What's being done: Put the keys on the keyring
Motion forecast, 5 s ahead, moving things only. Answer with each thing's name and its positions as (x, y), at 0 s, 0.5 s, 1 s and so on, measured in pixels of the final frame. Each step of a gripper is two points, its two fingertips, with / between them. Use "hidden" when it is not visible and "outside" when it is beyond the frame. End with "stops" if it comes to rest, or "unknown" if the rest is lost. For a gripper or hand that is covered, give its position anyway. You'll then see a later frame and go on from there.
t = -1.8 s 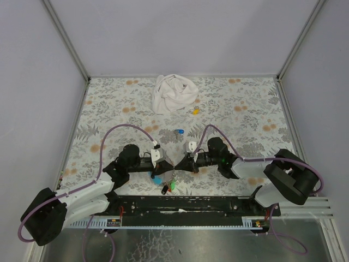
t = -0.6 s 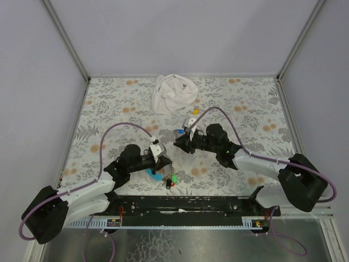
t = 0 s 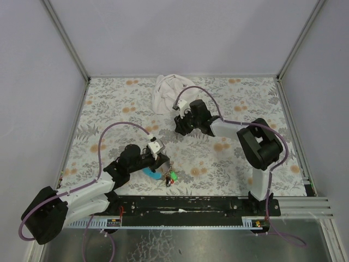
blue-tagged key: (179, 133) (184, 143) (189, 154) (192, 165) (193, 168) (193, 167) (193, 166) (197, 163) (197, 162) (193, 161) (191, 161)
robot's right gripper: (176, 131)/(179, 126) (173, 131)/(175, 128) (181, 140)/(181, 140) (187, 163)/(187, 162) (185, 159)/(189, 155) (189, 166)/(192, 163) (189, 163)/(190, 162) (196, 156)/(198, 155) (198, 166)/(206, 162) (185, 167)/(192, 163) (191, 161)/(198, 154)

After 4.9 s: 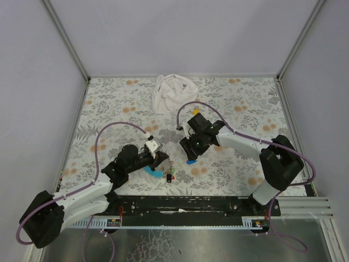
blue-tagged key: (191, 161) (191, 161) (191, 161) (193, 160) (191, 157) (187, 157) (185, 158) hidden (199, 162) (195, 157) (194, 156)
robot's left gripper: (169, 156)/(169, 156) (169, 156)/(169, 156) (169, 156)/(169, 156) (169, 156)/(169, 156) (169, 157)/(169, 157) (173, 162)/(173, 163) (176, 164)/(176, 165) (173, 157)/(173, 157) stops
robot's right gripper: (190, 160)/(196, 153) (197, 158)/(201, 155) (196, 160)/(198, 158) (197, 159)/(197, 159) (191, 153)/(191, 153) (186, 151)/(186, 151) (184, 158)/(184, 158) (195, 157)/(195, 157) (198, 157)/(198, 157) (192, 153)/(192, 153) (190, 151)/(193, 148)

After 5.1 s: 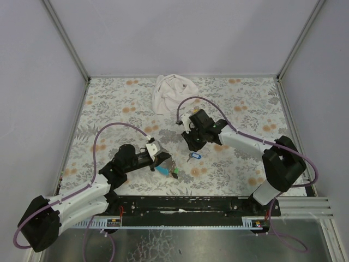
blue-tagged key: (194, 156) (194, 156) (194, 156) (194, 156) (193, 157) (190, 155) (187, 159) (185, 163) (183, 167) stops
robot's left gripper: (171, 155)/(171, 155) (171, 155)/(171, 155) (171, 155)/(171, 156) (171, 156)/(171, 156) (171, 156)/(171, 156) (173, 159)/(173, 159) (174, 165)/(174, 165) (175, 168)/(175, 168) stops
robot's right gripper: (190, 149)/(192, 147) (192, 156)/(194, 154) (189, 152)/(191, 150) (190, 153)/(192, 152) (191, 152)/(191, 152) (190, 150)/(190, 150) (186, 158)/(186, 158) (181, 165)/(181, 165) (180, 166)/(180, 166) stops

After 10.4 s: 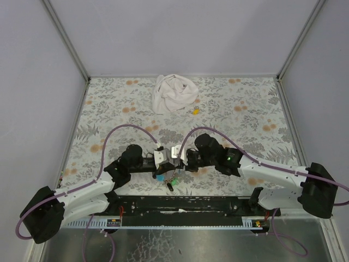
keyring with coloured tags: (168, 177) (168, 176) (168, 176) (168, 176) (168, 177) (168, 177) (168, 176) (168, 176) (168, 172) (165, 168) (162, 164)
robot's left gripper: (176, 168)/(176, 168) (176, 167)/(176, 168) (176, 167)/(176, 167) (176, 167)/(176, 167) (176, 168)/(176, 168) (176, 168)/(176, 168) (177, 168)/(177, 168) (176, 167)/(176, 167) (175, 164)/(175, 164) (168, 153)/(168, 153) (162, 148)/(162, 148)
robot's right gripper: (176, 167)/(176, 163) (182, 172)/(182, 168) (181, 168)/(181, 164) (181, 166)/(181, 166) (180, 168)/(180, 168) (179, 168)/(179, 168) (181, 164)/(181, 164) (180, 162)/(180, 162) (185, 163)/(185, 163) (184, 164)/(185, 161) (183, 163)/(187, 160)

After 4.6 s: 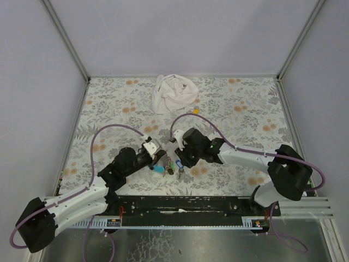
keyring with coloured tags: (164, 166) (161, 163) (161, 163) (160, 163) (160, 164) (161, 167) (165, 173) (166, 175) stops
robot's left gripper: (166, 152)/(166, 152) (161, 148)/(161, 148) (161, 148)/(161, 148) (162, 149)/(162, 149) (162, 149)/(162, 149) (165, 152)/(165, 152) (172, 165)/(172, 165) (174, 168)/(174, 169) stops
robot's right gripper: (183, 164)/(185, 160) (182, 164)/(187, 161) (180, 167)/(184, 165) (181, 168)/(184, 167) (183, 169)/(183, 169) (185, 163)/(185, 163) (188, 162)/(188, 162) (183, 167)/(183, 167) (179, 167)/(179, 167) stops

